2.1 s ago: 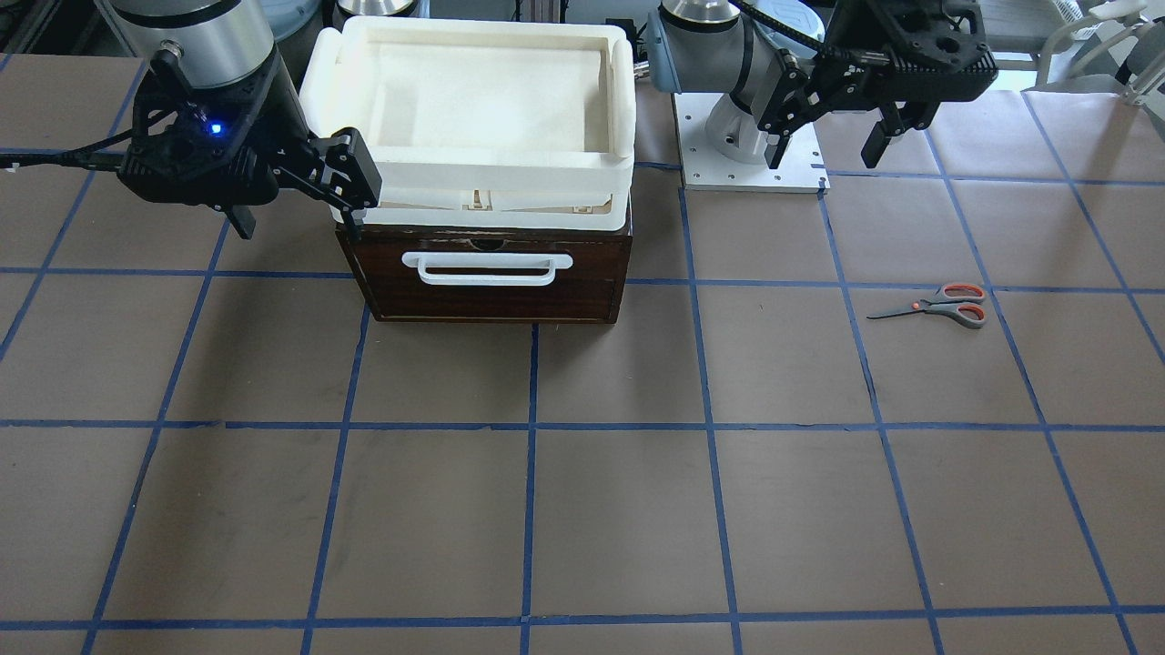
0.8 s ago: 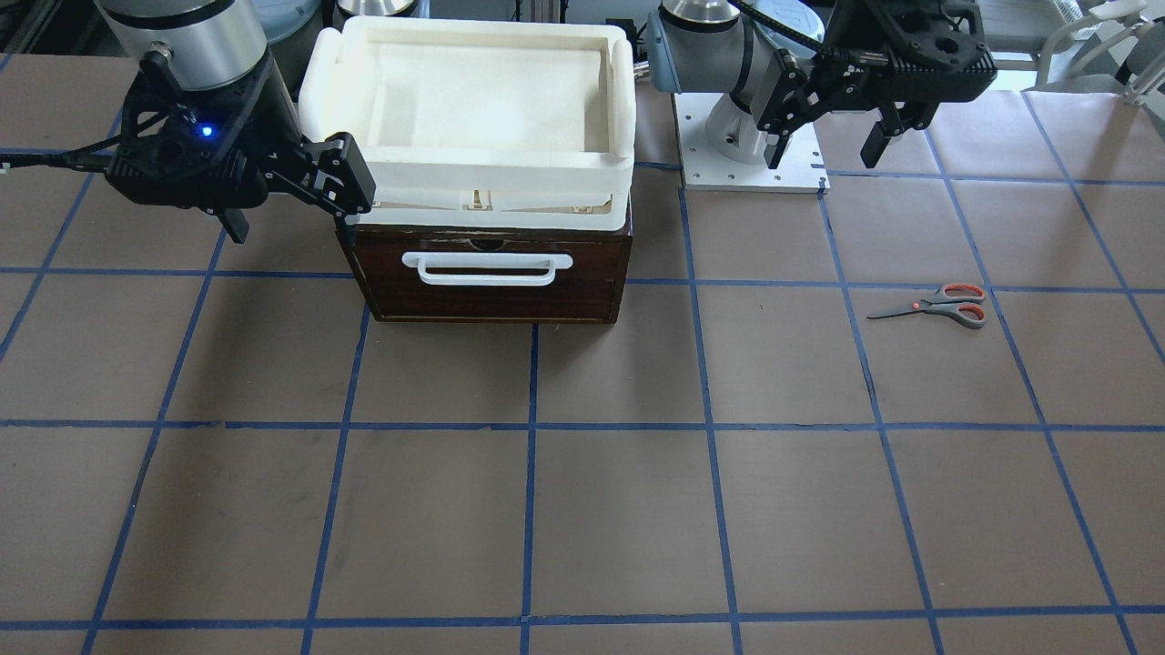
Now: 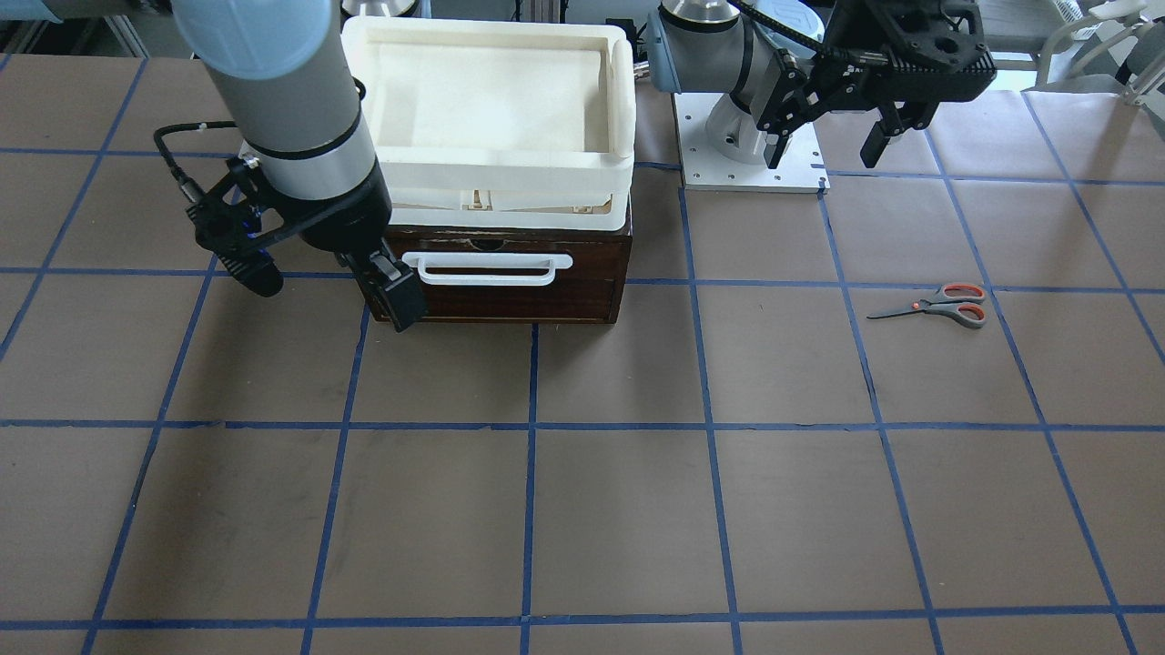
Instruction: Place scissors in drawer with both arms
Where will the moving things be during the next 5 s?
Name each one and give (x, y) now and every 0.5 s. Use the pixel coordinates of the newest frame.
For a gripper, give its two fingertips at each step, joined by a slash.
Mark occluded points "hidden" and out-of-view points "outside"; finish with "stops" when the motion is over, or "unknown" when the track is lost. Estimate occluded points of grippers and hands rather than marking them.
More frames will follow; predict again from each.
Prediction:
robot's left gripper: (860, 165)/(772, 166) (859, 165)/(771, 166) (859, 165)/(771, 166) (857, 165)/(769, 166) (855, 167)/(767, 167) (879, 206)/(798, 187) (946, 237)/(886, 202) (978, 270)/(931, 226) (961, 311)/(928, 261) (939, 318)/(914, 270) (942, 327)/(920, 279)
robot's right gripper: (403, 322)/(352, 261) (456, 341)/(420, 273) (478, 355)/(453, 285) (491, 361)/(474, 291) (495, 348)/(481, 278) (492, 339)/(479, 270) stops

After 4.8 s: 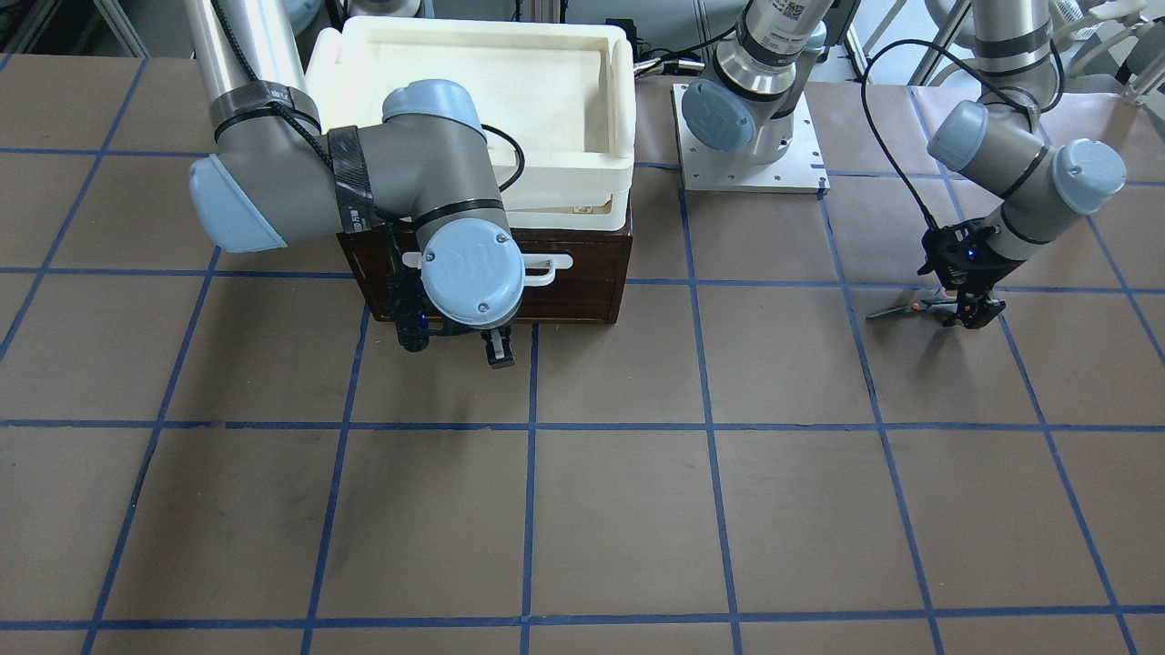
orange-and-grey scissors: (939, 306) (939, 306) (940, 306) (950, 309) (960, 311) (973, 318) (992, 335) (948, 342) (877, 345) (820, 347) (815, 344)
wooden drawer with white handle: (488, 269) (488, 271) (488, 273) (487, 277) (486, 281) (486, 286) (486, 291) (486, 296) (485, 300) (484, 305) (482, 310)
robot's left gripper: (943, 324)/(920, 276) (940, 328)/(919, 282) (934, 325)/(918, 290) (935, 324)/(921, 294) (940, 322)/(931, 302) (973, 331)/(962, 310) (1009, 352)/(996, 326) (936, 371)/(922, 341) (839, 372)/(828, 342) (806, 367)/(797, 337) (800, 362)/(791, 331)
robot's right gripper: (496, 334)/(484, 267) (496, 332)/(483, 266) (502, 351)/(488, 286) (505, 363)/(486, 297) (508, 373)/(485, 308) (509, 389)/(485, 324) (512, 404)/(487, 338) (509, 415)/(484, 349) (509, 424)/(483, 358) (512, 439)/(486, 373) (514, 451)/(486, 384)

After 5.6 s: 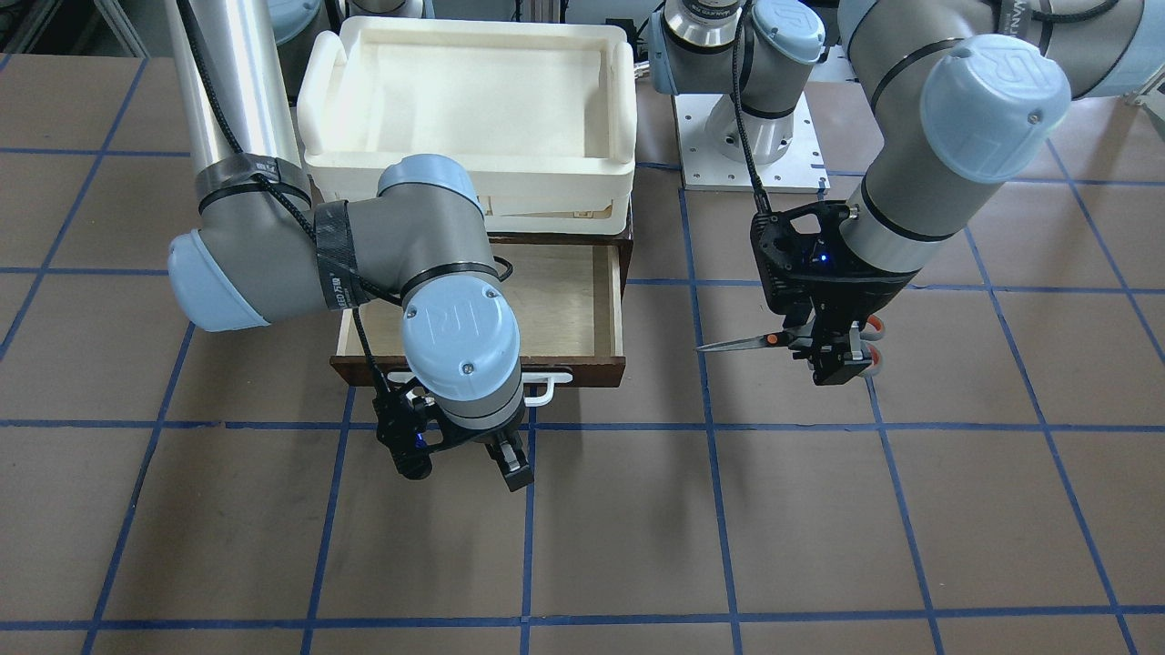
orange-and-grey scissors: (808, 340) (807, 339) (805, 339) (805, 338) (759, 330) (695, 318) (628, 309) (551, 309) (499, 306) stops
robot's left gripper: (795, 361)/(787, 330) (794, 361)/(785, 330) (793, 360)/(784, 330) (792, 360)/(784, 329) (770, 355)/(762, 325) (668, 327)/(666, 296) (553, 335)/(552, 304) (494, 341)/(493, 312) (490, 316)/(489, 288) (486, 307)/(486, 279) (477, 316)/(475, 255)
robot's right gripper: (506, 467)/(477, 400) (506, 480)/(476, 413) (505, 489)/(475, 421) (496, 475)/(466, 405) (456, 414)/(409, 346) (381, 329)/(295, 289) (315, 289)/(208, 281) (310, 257)/(202, 251) stops

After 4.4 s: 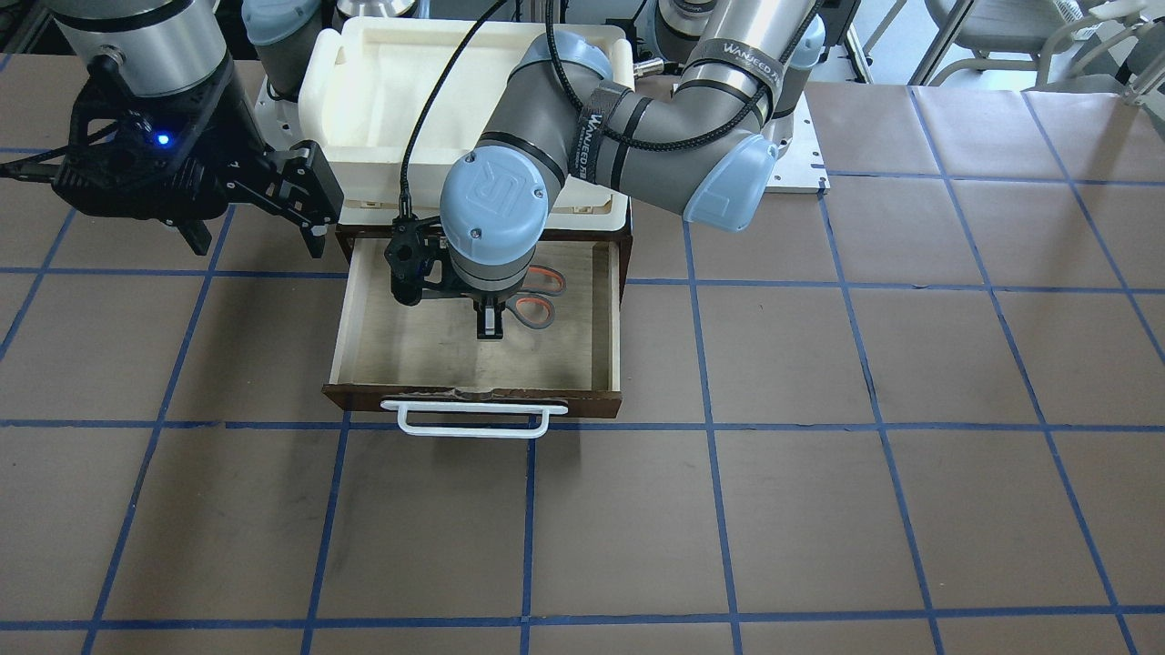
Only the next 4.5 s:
robot's left gripper: (488, 308)/(487, 280) (478, 315)/(477, 260) (482, 316)/(478, 244) (582, 323)/(549, 249) (768, 312)/(692, 257) (882, 241)/(783, 229) (880, 207)/(789, 211) (871, 205)/(784, 212) stops

